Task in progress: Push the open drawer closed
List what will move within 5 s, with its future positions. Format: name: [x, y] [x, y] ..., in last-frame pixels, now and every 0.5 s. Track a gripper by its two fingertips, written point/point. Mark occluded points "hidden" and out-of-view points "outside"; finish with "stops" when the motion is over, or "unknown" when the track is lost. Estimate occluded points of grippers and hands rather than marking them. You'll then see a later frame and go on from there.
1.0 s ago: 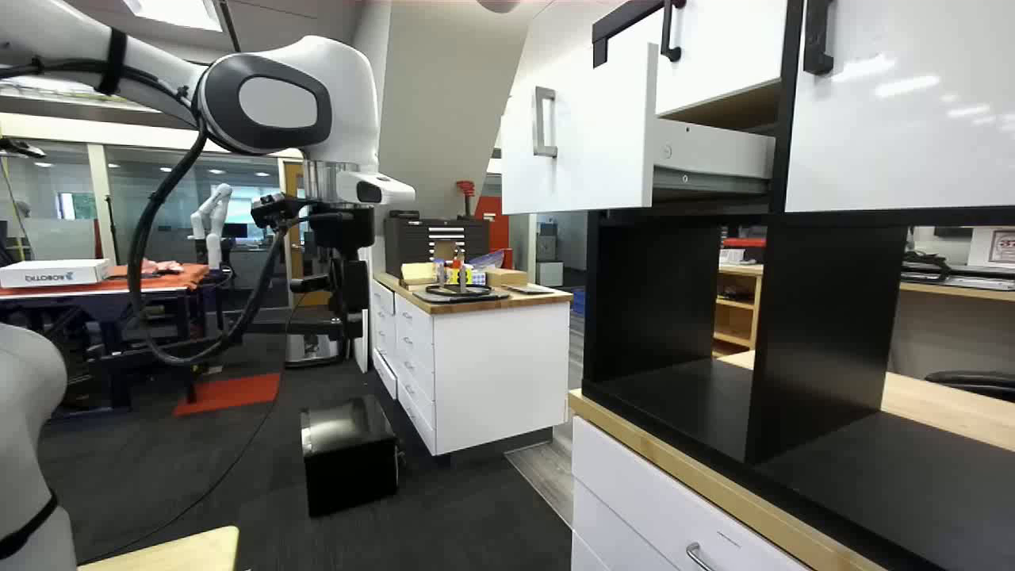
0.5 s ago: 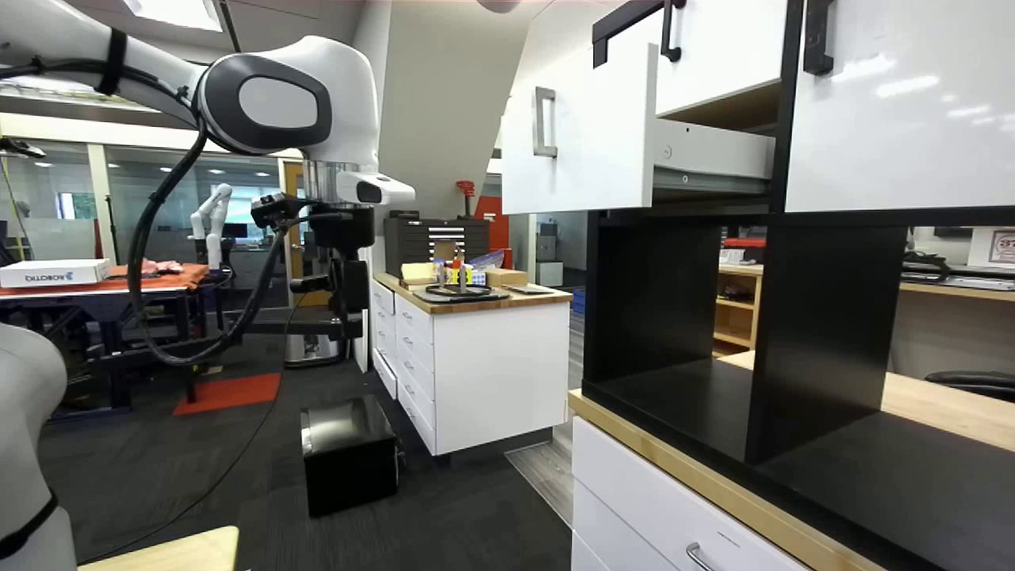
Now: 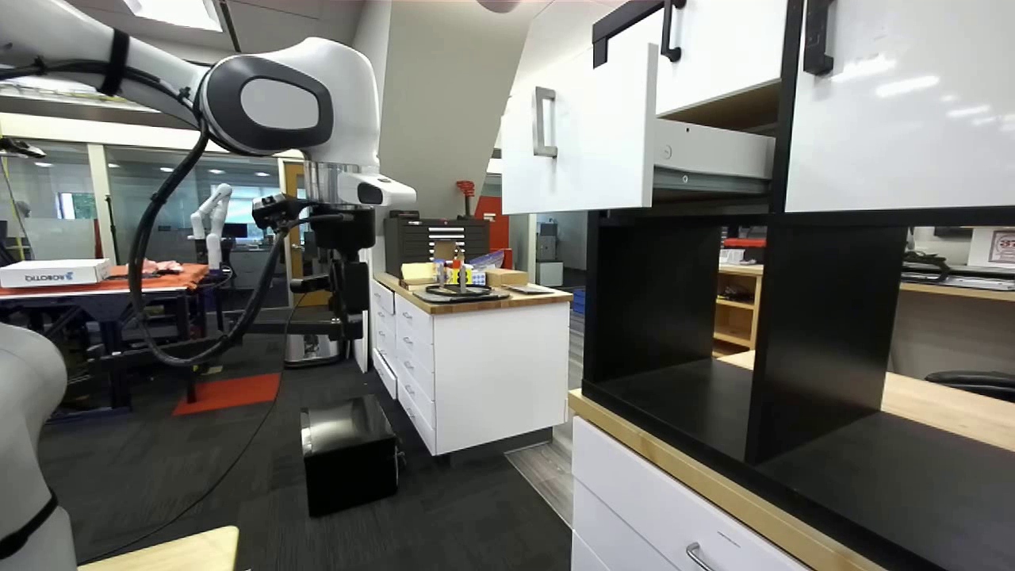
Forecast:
gripper: [356, 337]/[344, 317] [371, 326]/[358, 309] [402, 279]/[386, 271] [441, 227]/[421, 227] [478, 189]/[455, 197] [501, 137]/[476, 155] [511, 99]/[485, 121] [538, 118]/[509, 135] [547, 122]/[532, 130] [550, 123]/[545, 126] [559, 125]/[554, 128]

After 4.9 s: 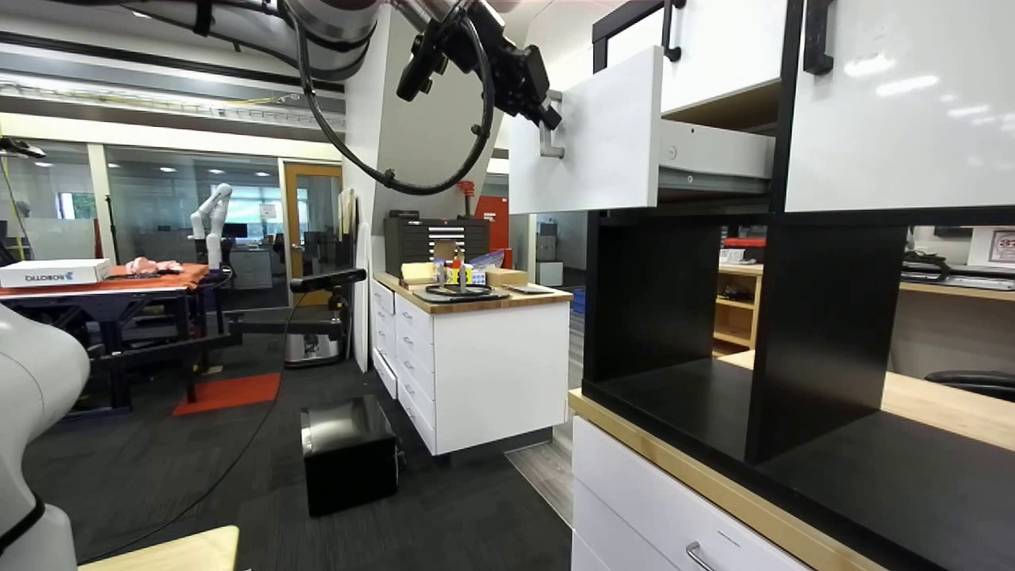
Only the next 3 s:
white drawer with silver handle: [620, 144] [641, 147] [669, 151] [689, 154] stops
gripper: [556, 125]/[551, 128] [588, 129]/[582, 132] [628, 134]/[622, 138] [657, 140]/[650, 143] [665, 147]/[656, 151] [634, 175]/[608, 186] [603, 165]/[569, 182]

